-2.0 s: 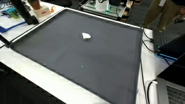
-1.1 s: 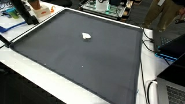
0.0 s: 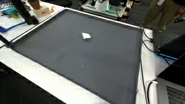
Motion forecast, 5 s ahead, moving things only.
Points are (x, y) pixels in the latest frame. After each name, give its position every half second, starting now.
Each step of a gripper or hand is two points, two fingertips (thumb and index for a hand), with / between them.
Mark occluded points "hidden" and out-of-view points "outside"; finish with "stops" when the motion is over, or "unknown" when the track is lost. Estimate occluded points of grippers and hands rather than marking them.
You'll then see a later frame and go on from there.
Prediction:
gripper: (81, 2)/(92, 6) (77, 6)/(88, 10) (77, 8)/(87, 13) (81, 13)/(90, 18) (84, 17)/(94, 21) (84, 17)/(94, 21) (86, 17)/(95, 22) (86, 18)/(95, 24) (81, 18)/(90, 26) (82, 23)/(91, 30) (81, 18)/(90, 26)

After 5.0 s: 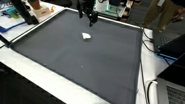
gripper: (81, 18)/(90, 26) (80, 18)/(90, 26) (78, 17)/(89, 23) (76, 18)/(88, 22) (75, 19)/(87, 23) (77, 22)/(89, 27) (75, 25)/(87, 30) (74, 26)/(86, 31) (74, 31)/(86, 36) (74, 36)/(85, 41) (75, 35)/(86, 40)

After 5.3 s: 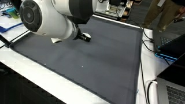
human hand: (178, 12)/(179, 16) (178, 12)/(179, 16) (178, 12)/(179, 16) (178, 12)/(179, 16) (178, 12)/(179, 16) (177, 12)/(178, 16) (174, 12)/(175, 16) (174, 12)/(175, 16) (178, 13)/(178, 17) (176, 12)/(177, 16) (177, 12)/(178, 16)
gripper: (76, 34)/(87, 39) (77, 33)/(87, 38) (77, 32)/(87, 38) (77, 32)/(87, 38) (76, 34)/(87, 39) (73, 30)/(84, 36) (72, 20)/(83, 26) (72, 15)/(83, 19) (72, 16)/(83, 21) (69, 23)/(79, 28) (74, 18)/(84, 22)

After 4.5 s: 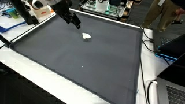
human hand: (176, 12)/(177, 16) (177, 12)/(178, 16) (177, 12)/(178, 16) (176, 12)/(177, 16) (176, 12)/(177, 16) (176, 12)/(177, 16) (173, 11)/(173, 15) (175, 10)/(171, 16) (177, 11)/(173, 16) (178, 11)/(175, 16) (180, 8)/(179, 12)
gripper: (69, 23)/(78, 28) (75, 18)/(84, 21) (76, 17)/(85, 21) (76, 21)/(86, 25) (80, 21)/(91, 22) (82, 17)/(94, 17) (81, 15)/(93, 16) (85, 10)/(95, 9) (88, 6)/(99, 4) outside/(99, 1) outside

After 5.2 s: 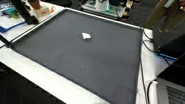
wooden dough roller: hidden hidden hidden (139, 1) (132, 7) (120, 11) (114, 12) (112, 12) (107, 7) (107, 3) (107, 2)
human hand: (181, 6)/(182, 10) outside outside outside (125, 4)/(121, 5) (117, 2)/(115, 4) (110, 2)/(108, 4) (109, 0)/(106, 2) (106, 0)/(102, 1) outside outside

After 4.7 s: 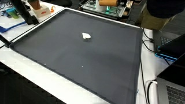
wooden dough roller: (108, 2) (107, 2) (106, 2) (105, 2) (104, 2) (103, 3) (103, 3) (102, 4) (91, 4) (86, 6) (86, 8)
human hand: outside outside outside outside outside (154, 7)/(156, 10) (162, 7)/(162, 10) outside outside outside outside

